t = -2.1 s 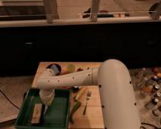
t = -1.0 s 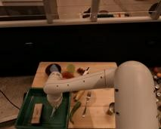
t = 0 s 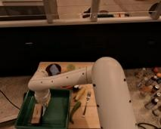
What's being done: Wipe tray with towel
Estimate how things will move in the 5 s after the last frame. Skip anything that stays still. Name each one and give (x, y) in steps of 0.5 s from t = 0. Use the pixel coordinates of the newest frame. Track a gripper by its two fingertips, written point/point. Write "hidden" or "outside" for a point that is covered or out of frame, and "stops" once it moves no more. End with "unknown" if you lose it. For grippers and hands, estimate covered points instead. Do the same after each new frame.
small blue-grey towel: (44, 110) (49, 110) (54, 109) (52, 111) (49, 113) (48, 116) (56, 115) (57, 108) (53, 106) (51, 109) (55, 109)
robot's right gripper: (44, 108)/(43, 108) (51, 114)/(50, 114) (56, 109)/(54, 109) (56, 102)/(55, 102) (48, 105)/(47, 105) (49, 114)/(48, 114) (57, 113)/(56, 113) (58, 105)/(57, 104) (54, 102)/(52, 102) (50, 108)/(49, 108) (56, 108)/(55, 108)

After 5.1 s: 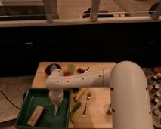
small blue-grey towel: (56, 109) (56, 104) stops
robot's right gripper: (57, 106)/(56, 106) (56, 101)/(55, 101) stops

